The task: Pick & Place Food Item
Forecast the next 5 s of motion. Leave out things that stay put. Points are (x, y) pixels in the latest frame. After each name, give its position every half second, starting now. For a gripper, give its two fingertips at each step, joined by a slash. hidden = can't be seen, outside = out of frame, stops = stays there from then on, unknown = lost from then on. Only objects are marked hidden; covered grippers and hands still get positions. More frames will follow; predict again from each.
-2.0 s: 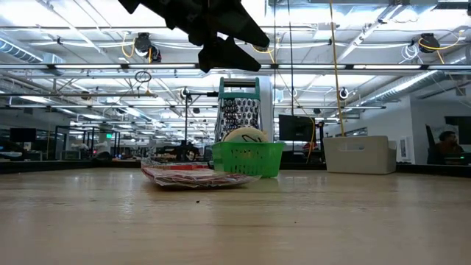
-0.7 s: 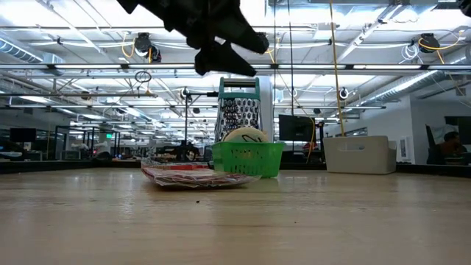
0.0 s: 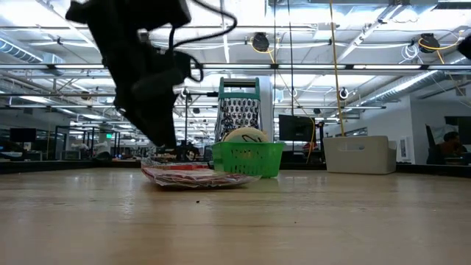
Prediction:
red microwave popcorn packet: (197, 176) (198, 177) (198, 177) (199, 178) (191, 177) (185, 118) (231, 29) (224, 33) (221, 37) (222, 35) (249, 57)
robot's left gripper: (164, 143)/(176, 144) (153, 172)/(163, 173) (154, 172)/(162, 167) (148, 178)/(158, 167) (145, 179)/(146, 178) (165, 80)/(165, 80) outside outside outside outside outside
robot's right gripper: outside outside outside outside outside (422, 18)/(405, 36) outside outside outside outside outside

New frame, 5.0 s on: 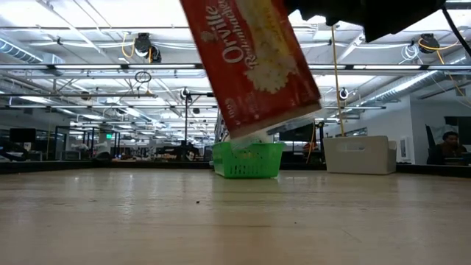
red microwave popcorn packet: (249, 57) (305, 68) (335, 92) (347, 116) (345, 122) (346, 127) (352, 132) (355, 135) (356, 136) (358, 135) hidden
robot's left gripper: outside outside (146, 15)/(144, 10) stops
robot's right gripper: outside (298, 16)/(298, 16) (338, 51)/(338, 51) (342, 83)/(342, 83) (343, 94)/(343, 94) (345, 100)/(345, 100) (358, 103)/(358, 103) (359, 111)/(360, 111) (358, 112)/(361, 111) (351, 96)/(364, 95) (335, 72)/(343, 78)

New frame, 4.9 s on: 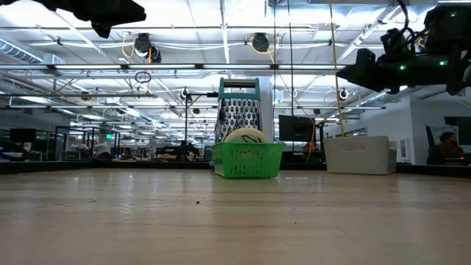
robot's left gripper: (146, 15)/(145, 11) (146, 15)/(145, 11) outside (125, 27)/(121, 22) (116, 59)/(112, 54) (119, 66)/(116, 62) stops
robot's right gripper: (338, 76)/(348, 80) (331, 73)/(336, 84) (332, 74)/(330, 87) (343, 57)/(338, 71) (347, 71)/(347, 80) (352, 72)/(349, 80) (365, 65)/(359, 73) (366, 67)/(359, 73) (366, 61)/(359, 68) stops

